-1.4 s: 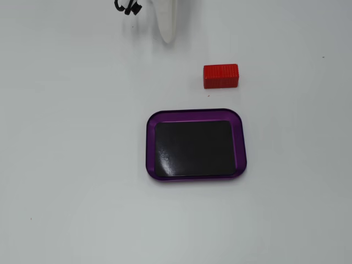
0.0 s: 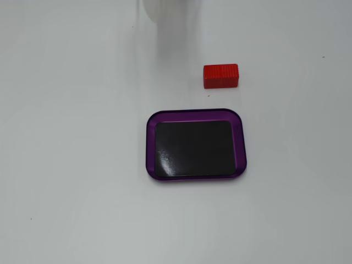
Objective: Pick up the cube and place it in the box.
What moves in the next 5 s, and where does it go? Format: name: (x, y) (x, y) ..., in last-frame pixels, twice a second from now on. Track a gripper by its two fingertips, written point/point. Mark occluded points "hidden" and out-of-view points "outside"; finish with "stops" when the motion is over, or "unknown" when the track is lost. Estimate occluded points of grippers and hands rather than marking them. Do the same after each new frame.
red block: (221, 76) (221, 76) (221, 76) (221, 76) (221, 76) (221, 76) (220, 76) (218, 66) (199, 74) (169, 99) (185, 120)
white robot gripper: (155, 21)/(158, 18) (207, 67)/(205, 53) (216, 73)/(212, 53) (224, 79)/(218, 53) (233, 85)/(226, 54) (234, 87)/(227, 59) (229, 89)/(225, 66) (226, 79)/(225, 61) (208, 87)/(208, 70) (178, 113)/(179, 95) (195, 134)/(194, 114)

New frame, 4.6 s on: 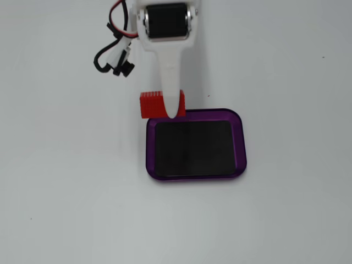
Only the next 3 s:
red block: (163, 104) (191, 124) (191, 124) (194, 156) (198, 164) stops
white robot gripper: (172, 118)/(174, 100) (201, 137)/(199, 118) (201, 137)/(199, 118) (200, 133)/(198, 110) (200, 122)/(198, 100) outside (162, 51)/(169, 42)

